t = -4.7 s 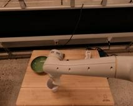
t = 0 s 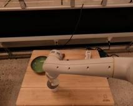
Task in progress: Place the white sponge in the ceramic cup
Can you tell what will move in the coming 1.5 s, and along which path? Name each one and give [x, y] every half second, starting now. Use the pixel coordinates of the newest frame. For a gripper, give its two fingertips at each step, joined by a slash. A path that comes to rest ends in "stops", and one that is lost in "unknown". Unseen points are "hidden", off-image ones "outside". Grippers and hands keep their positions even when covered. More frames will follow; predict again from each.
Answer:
white sponge: [55, 82] [54, 84] [54, 86] [53, 86]
robot's right gripper: [54, 80]/[52, 82] [56, 79]/[47, 88] [58, 78]/[45, 90] [59, 77]/[46, 90]

